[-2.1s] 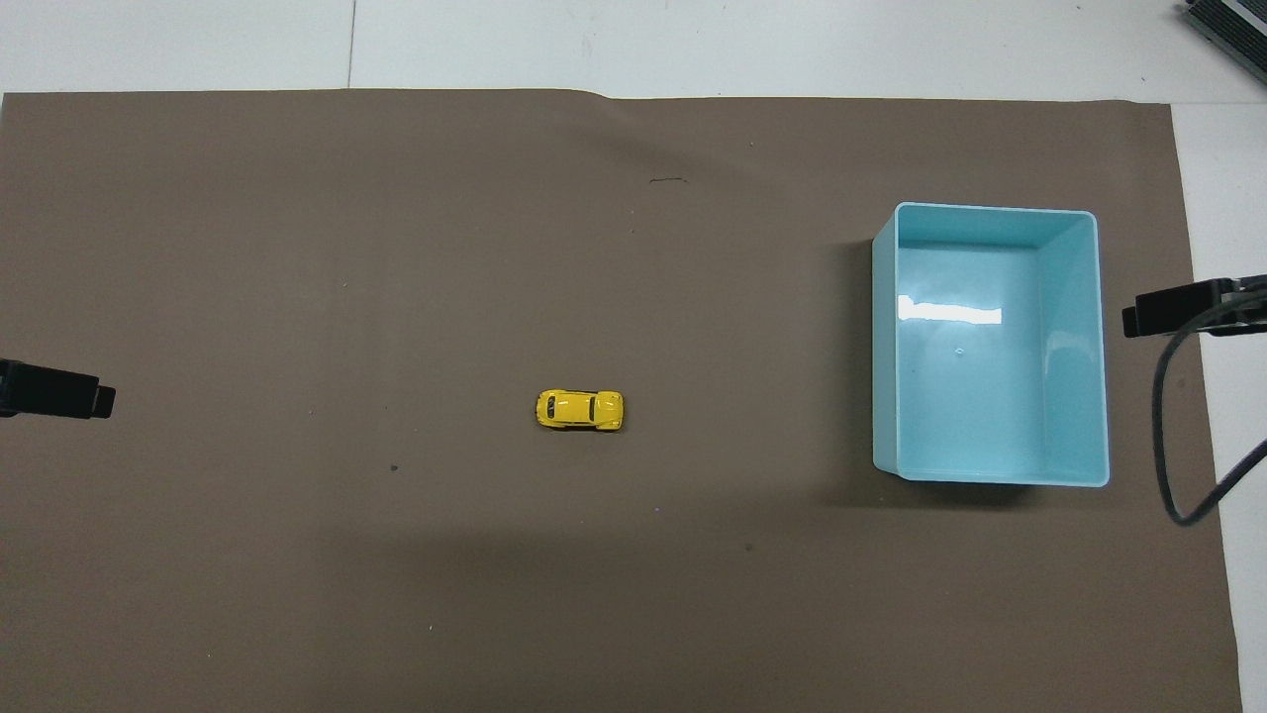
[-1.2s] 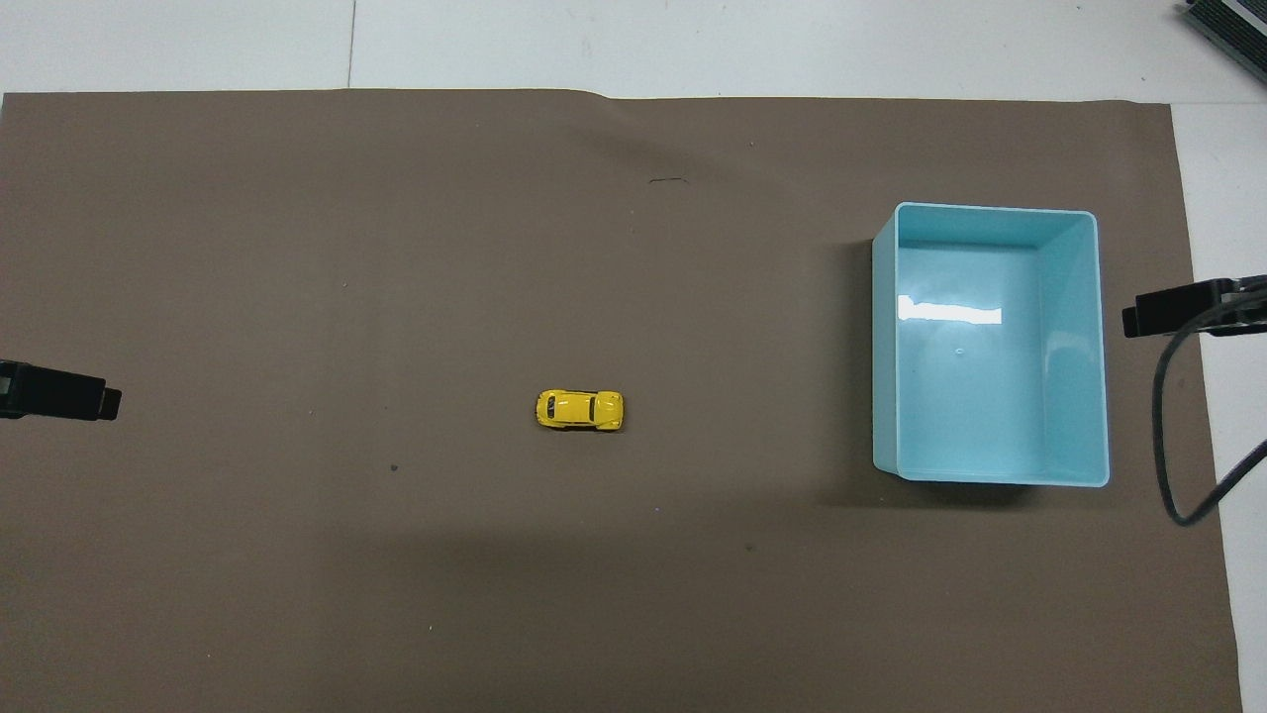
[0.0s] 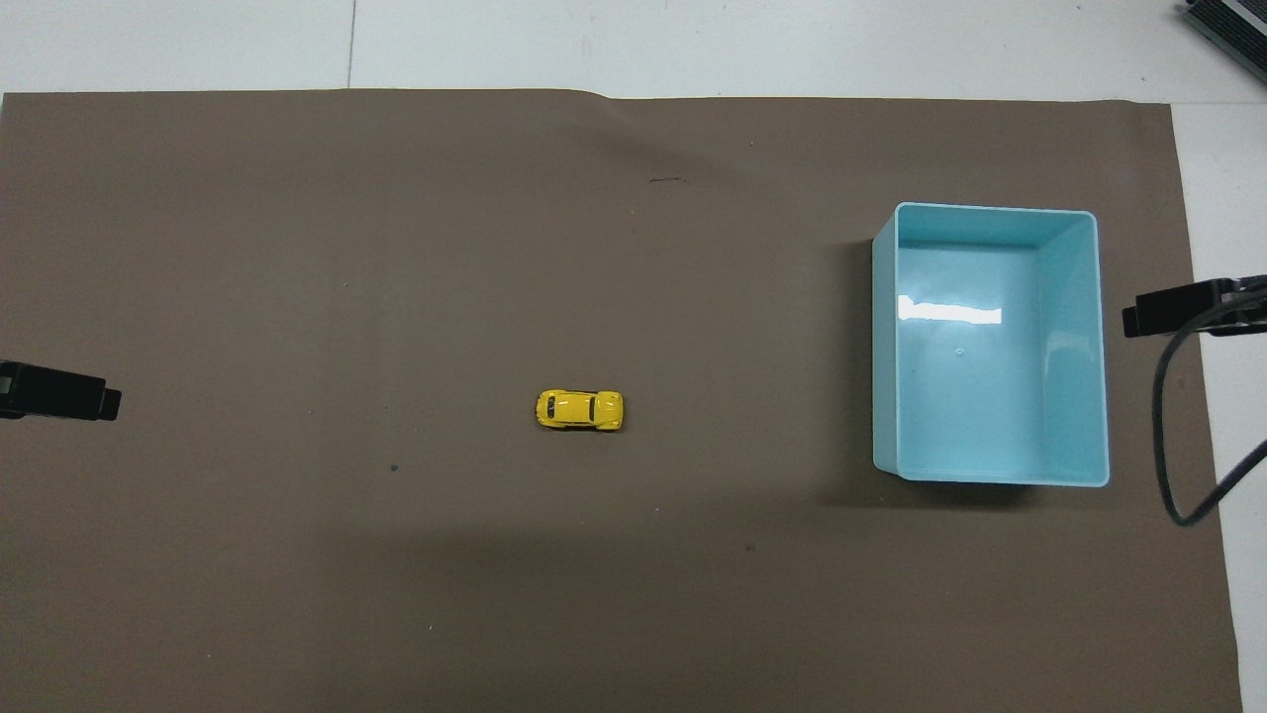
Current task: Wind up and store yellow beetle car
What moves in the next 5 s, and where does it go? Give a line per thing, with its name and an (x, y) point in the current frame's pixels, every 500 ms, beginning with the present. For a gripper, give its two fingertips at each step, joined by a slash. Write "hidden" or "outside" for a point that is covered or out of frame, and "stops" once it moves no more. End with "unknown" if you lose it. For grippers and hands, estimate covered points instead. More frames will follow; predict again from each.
robot's left gripper: (101, 404)/outside (136, 385)/(19, 396) (256, 351)/(165, 404) (346, 335)/(294, 416) (439, 325)/(426, 411) (518, 344)/(527, 421) (549, 359)/(567, 428) (563, 356)/(584, 422) (569, 356)/(585, 424) (576, 374)/(585, 418) (577, 379)/(584, 411)

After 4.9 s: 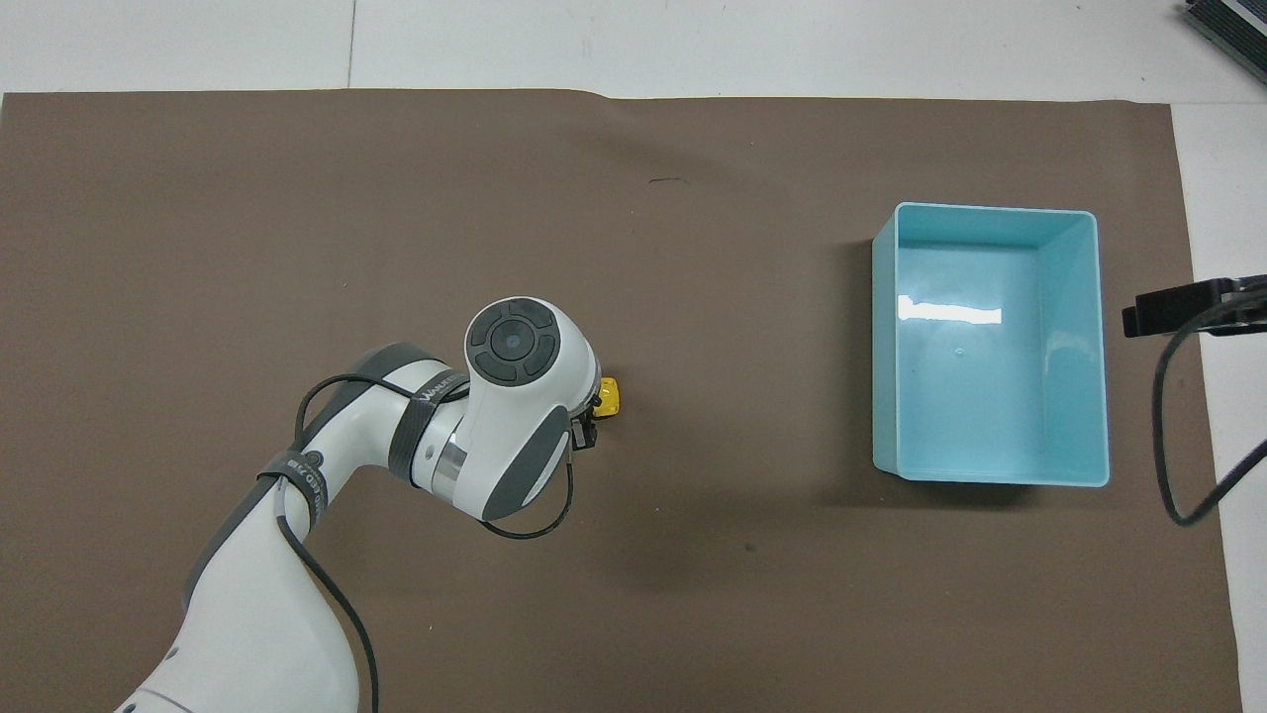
yellow beetle toy car: (578, 402) (562, 402) (515, 397) (481, 391) (454, 389) (487, 384) (650, 364) (816, 341) (827, 342) stops
robot's left gripper: (578, 379)/(584, 411) (564, 379)/(570, 410) (515, 374)/(520, 405) (479, 369)/(485, 400) (449, 367)/(454, 398) (438, 342)/(447, 394) (418, 312)/(432, 385) (392, 269)/(402, 348) (336, 248)/(315, 336) (306, 273)/(248, 342) (247, 312)/(156, 339)
robot's right gripper: (1251, 316)/(1135, 322) (1251, 316)/(1135, 322) (1251, 316)/(1135, 322) (1251, 316)/(1135, 322) (1251, 316)/(1135, 322) (1251, 316)/(1135, 322) (1251, 316)/(1135, 322) (1251, 316)/(1135, 322) (1255, 317)/(1138, 322) (1249, 319)/(1134, 324) (1218, 320)/(1119, 370)

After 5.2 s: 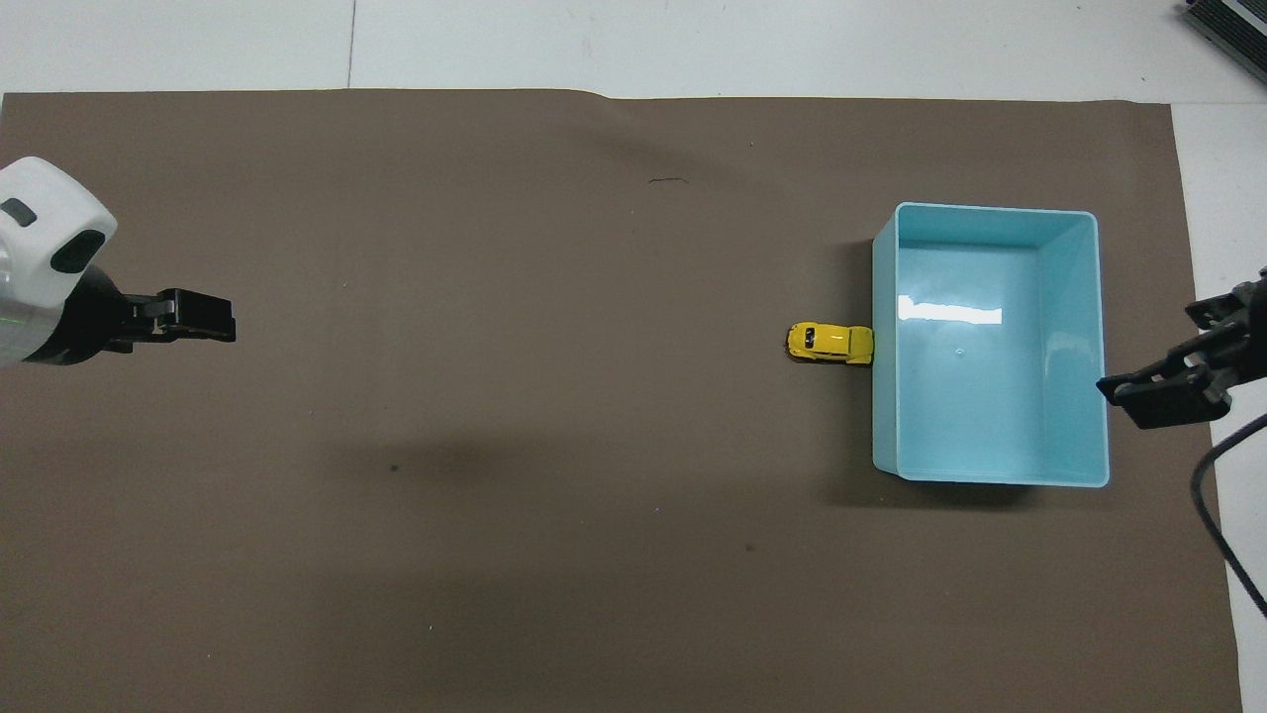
robot's left gripper: (223, 328)/(125, 340) (140, 359)/(23, 353) (118, 371)/outside (121, 372)/outside (108, 373)/outside (97, 376)/outside stops
robot's right gripper: (1196, 318)/(1112, 387) (1119, 314)/(1081, 412) (1036, 297)/(1030, 397) (954, 282)/(959, 371) (906, 284)/(915, 368) (884, 286)/(890, 364) (858, 293)/(864, 367) (835, 297)/(840, 367) (830, 297)/(834, 365) (827, 306)/(832, 371) (824, 322)/(826, 357)

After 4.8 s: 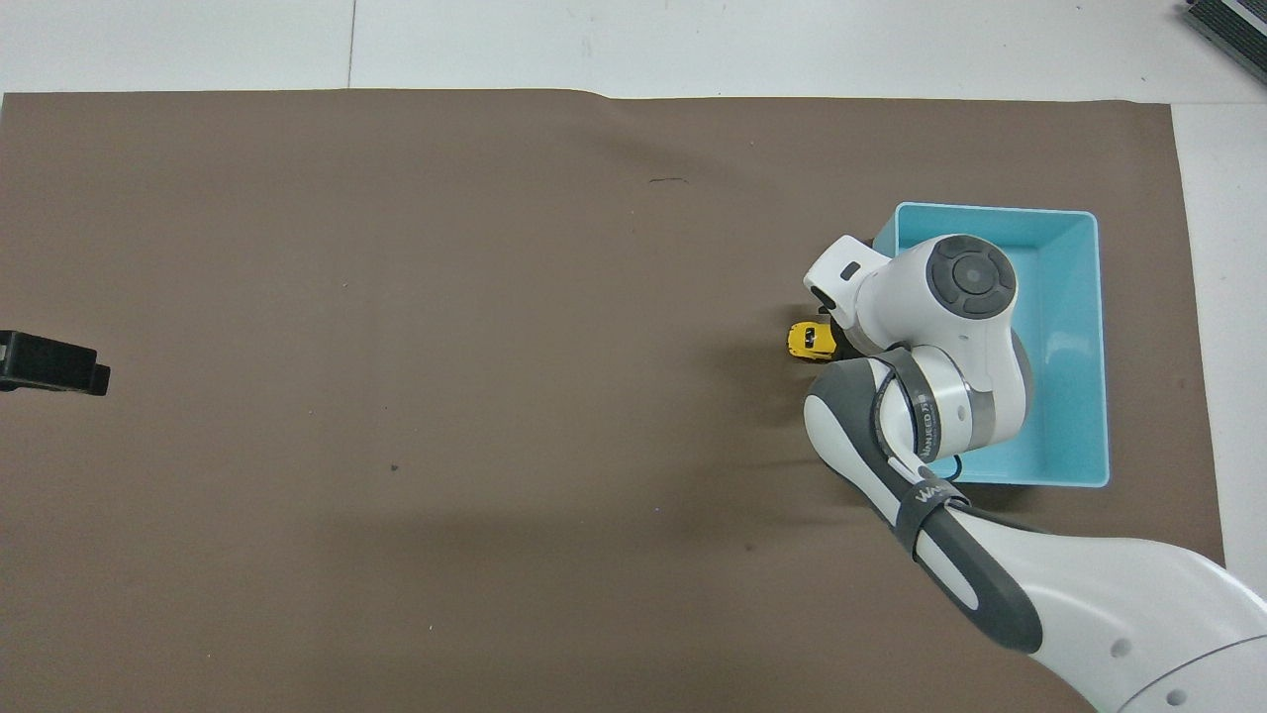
yellow beetle toy car: (831, 343) (823, 336) (812, 319) (805, 310) (854, 319) (941, 331) (982, 356) (995, 359) (979, 367) (967, 369) (964, 372)
robot's right gripper: (826, 311)/(830, 369) (818, 323)/(820, 355) (805, 300)/(805, 333) (800, 290)/(799, 325) (853, 298)/(852, 335) (937, 311)/(941, 348) (978, 337)/(982, 373) (988, 341)/(993, 377) (973, 349)/(977, 383) (961, 352)/(965, 384) (960, 338)/(968, 400)

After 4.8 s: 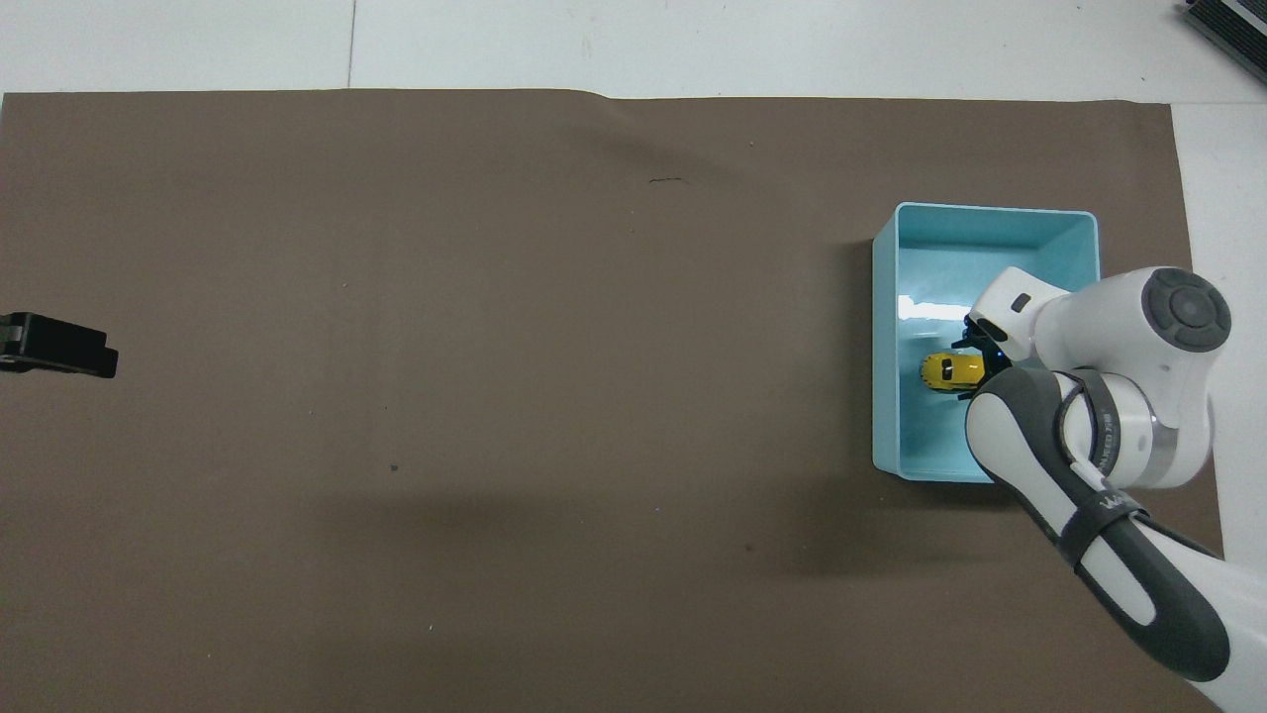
robot's right gripper: (959, 347)/(965, 393) (963, 330)/(972, 398) (985, 305)/(995, 377) (1022, 272)/(1031, 351) (1049, 242)/(1044, 329) (1062, 243)/(1048, 333) (1118, 254)/(1084, 342) (1168, 275)/(1103, 345) (1221, 313)/(1132, 357) (1247, 333)/(1146, 358) (1260, 355)/(1151, 356)

